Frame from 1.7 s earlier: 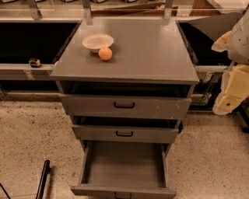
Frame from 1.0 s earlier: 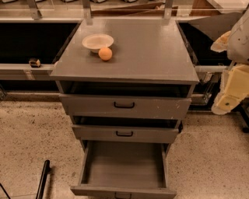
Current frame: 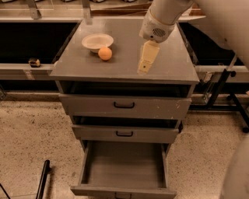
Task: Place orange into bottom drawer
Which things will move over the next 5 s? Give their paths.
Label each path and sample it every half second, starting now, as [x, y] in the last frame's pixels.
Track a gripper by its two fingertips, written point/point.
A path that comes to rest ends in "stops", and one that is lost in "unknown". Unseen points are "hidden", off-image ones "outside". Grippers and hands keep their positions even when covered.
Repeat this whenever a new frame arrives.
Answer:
orange: [105, 54] [105, 54] [105, 54] [105, 54] [105, 54] [105, 54] [105, 53] [105, 53] [105, 53] [102, 45] [97, 54]
robot gripper: [141, 73]/[140, 35] [140, 73]/[140, 35] [133, 71]/[134, 36] [123, 70]/[126, 37] [113, 68]/[118, 39] [109, 65]/[111, 47] [105, 63]/[107, 45] [102, 60]/[104, 45] [102, 58]/[103, 46] [98, 52]/[100, 39] [94, 61]/[95, 48]

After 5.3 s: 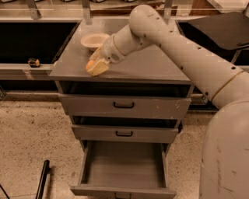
orange: [93, 66] [92, 67] [88, 66] [81, 64] [79, 69] [80, 91] [80, 99] [82, 111] [87, 134] [91, 138] [100, 149]
robot gripper: [90, 73]/[91, 59] [89, 75]/[91, 61] [85, 74]/[85, 59] [79, 73]/[77, 56] [76, 78]/[75, 61] [77, 100]/[76, 83] [78, 107]/[76, 91] [80, 118]/[78, 103] [85, 141]/[84, 127] [89, 146]/[87, 131] [98, 157]/[97, 142]

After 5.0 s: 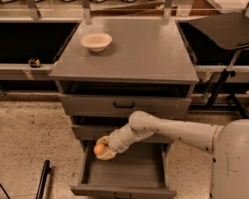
orange: [100, 149] [104, 157] [108, 157] [117, 161] [120, 163] [126, 166] [129, 169] [131, 167] [130, 173] [128, 178] [126, 180]
robot gripper: [98, 157]/[97, 142] [102, 164]/[101, 150] [107, 164]/[105, 151] [115, 167]/[114, 155] [118, 169]/[117, 157] [125, 172]/[124, 160] [127, 176]/[127, 164] [130, 173]/[130, 160] [129, 178]/[129, 163] [128, 183]/[128, 164] [129, 184]/[129, 161]

